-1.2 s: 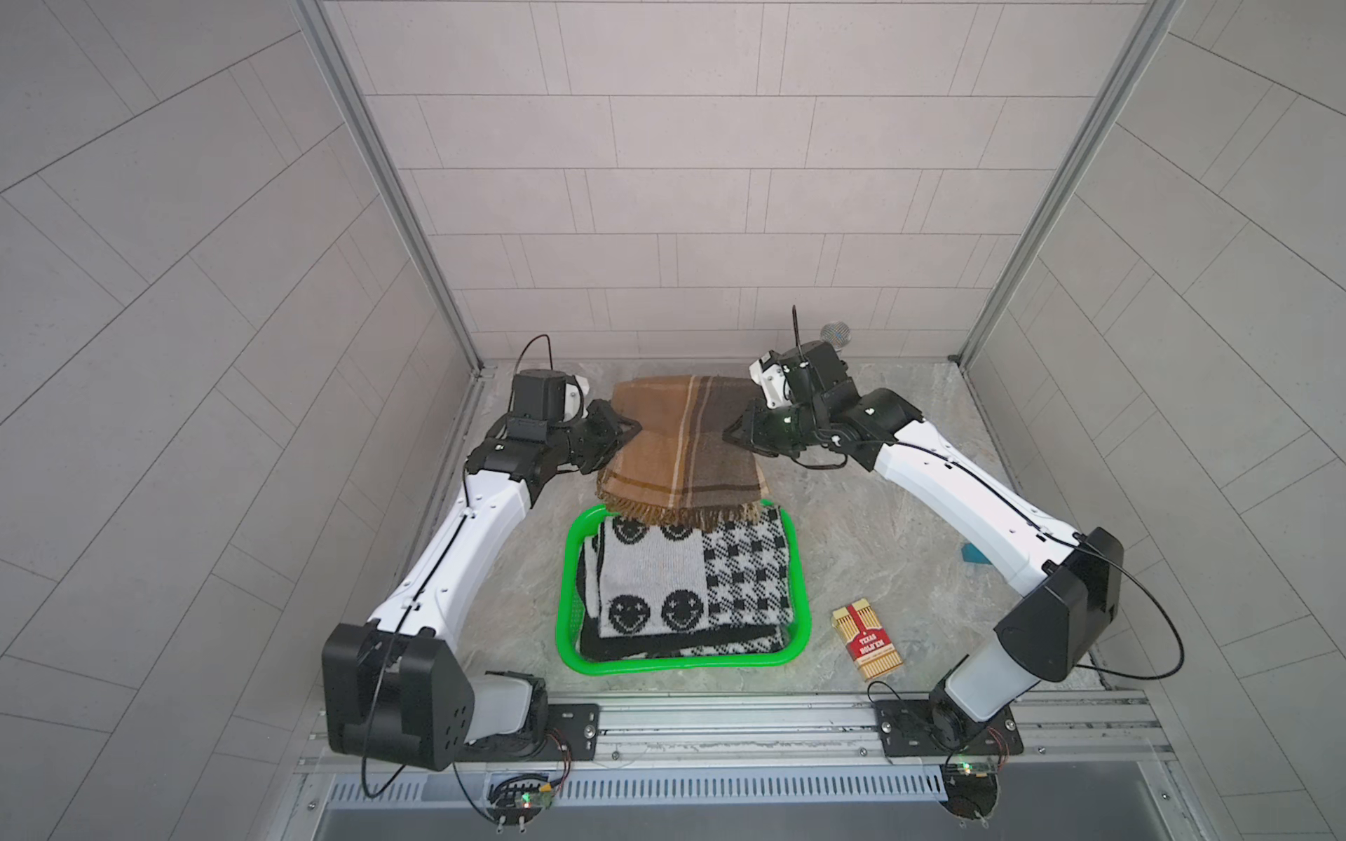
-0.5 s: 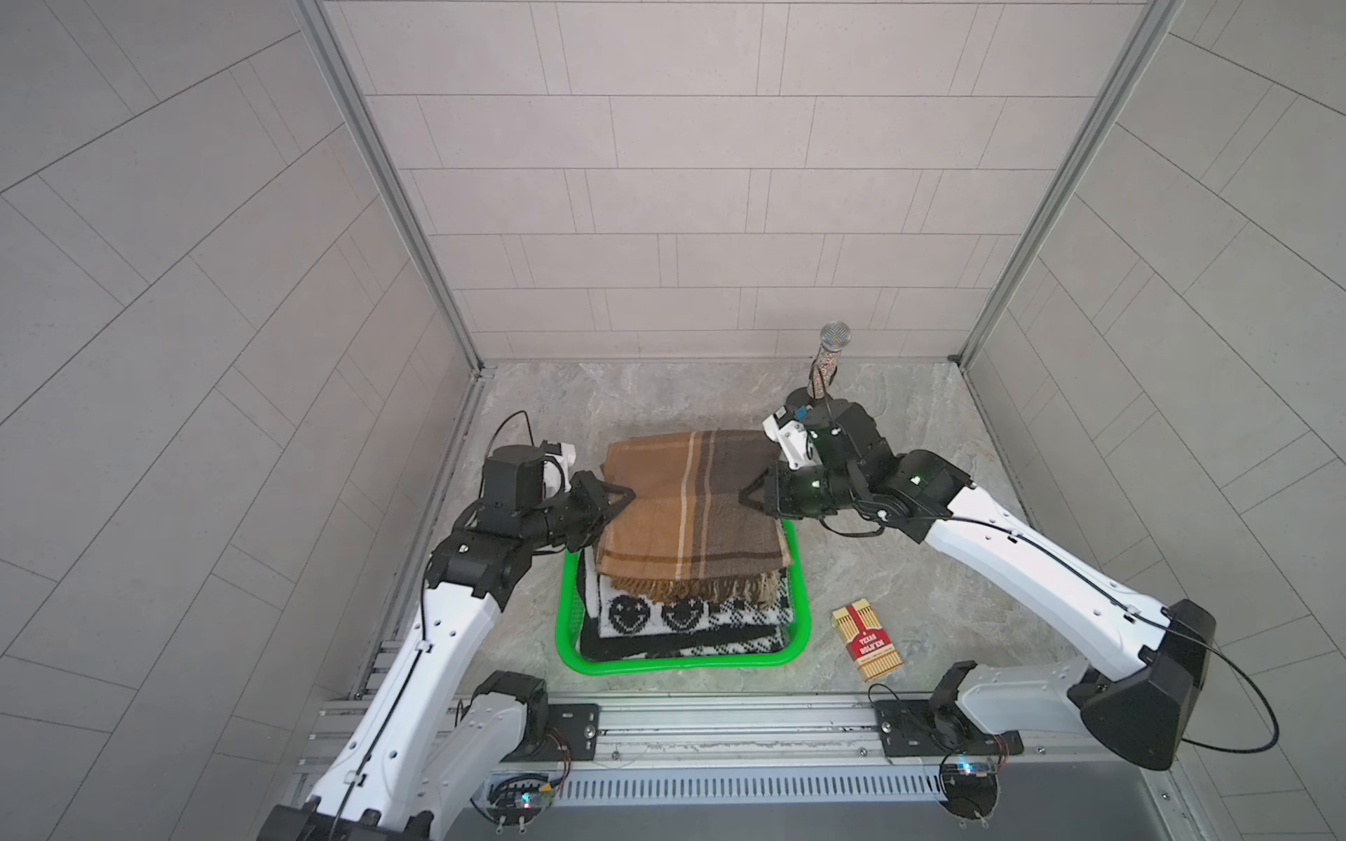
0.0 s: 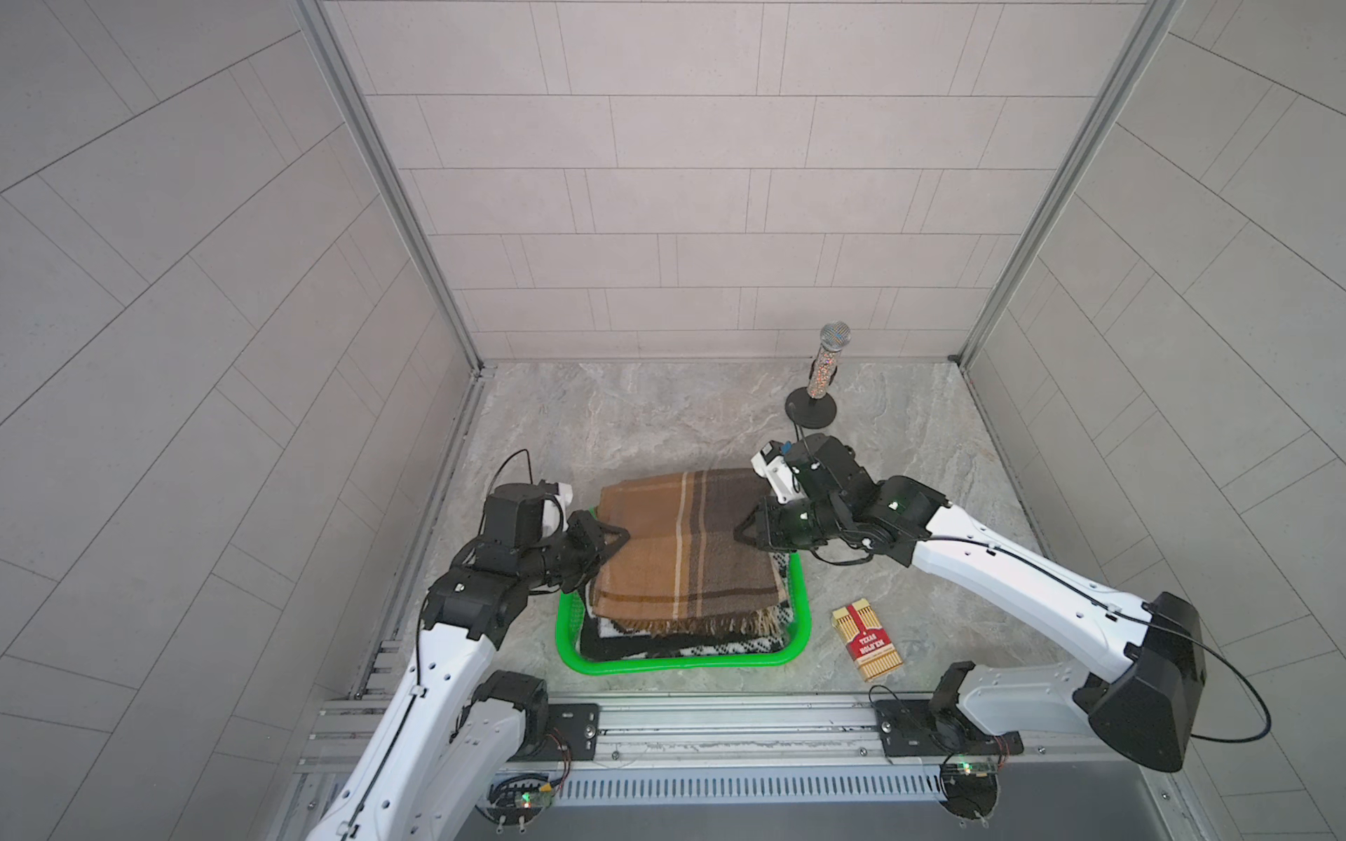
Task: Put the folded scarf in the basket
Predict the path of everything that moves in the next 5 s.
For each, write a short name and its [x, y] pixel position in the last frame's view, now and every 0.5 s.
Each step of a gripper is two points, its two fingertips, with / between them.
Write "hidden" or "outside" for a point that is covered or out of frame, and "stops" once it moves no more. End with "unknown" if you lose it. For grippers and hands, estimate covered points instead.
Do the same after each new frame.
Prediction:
brown plaid folded scarf: [686, 551] [686, 569] [686, 576] [686, 576] [686, 576] [687, 575] [689, 574] [702, 567] [712, 562] stops
green plastic basket: [683, 584] [683, 584] [683, 584] [683, 584] [683, 584] [683, 584] [683, 583] [694, 573] [705, 568] stops
left gripper: [629, 532]/[625, 540] [623, 556]/[619, 565] [612, 566]/[608, 575] [607, 565]/[602, 574] [604, 560]/[600, 571] [610, 559]/[605, 568] [620, 564]/[614, 573] [634, 553]/[628, 561] [615, 484]/[629, 498] [578, 444]/[605, 468] [533, 486]/[571, 501]
right gripper: [734, 530]/[738, 538] [733, 552]/[737, 559] [739, 562]/[744, 569] [745, 559]/[750, 567] [752, 557]/[756, 566] [758, 552]/[762, 561] [769, 544]/[773, 553] [784, 531]/[788, 540] [816, 487]/[823, 505] [855, 449]/[857, 479] [884, 461]/[905, 486]

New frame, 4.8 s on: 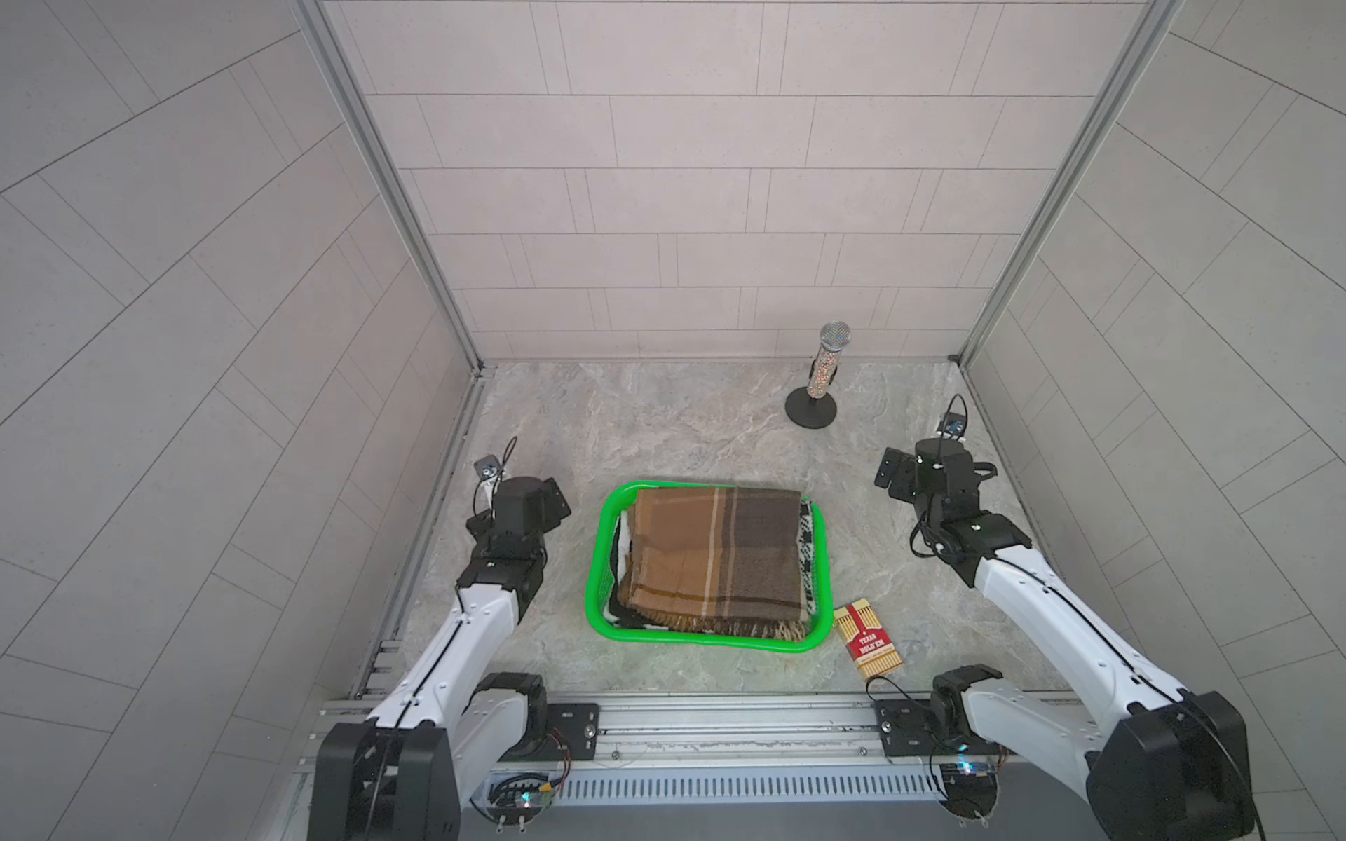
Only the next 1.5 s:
left gripper: [551, 479]/[570, 511] [496, 500]/[572, 481] [501, 492]/[572, 475] [502, 486]/[574, 469]
right gripper: [888, 448]/[875, 481] [877, 488]/[965, 496] [875, 490]/[955, 502] [873, 476]/[952, 489]

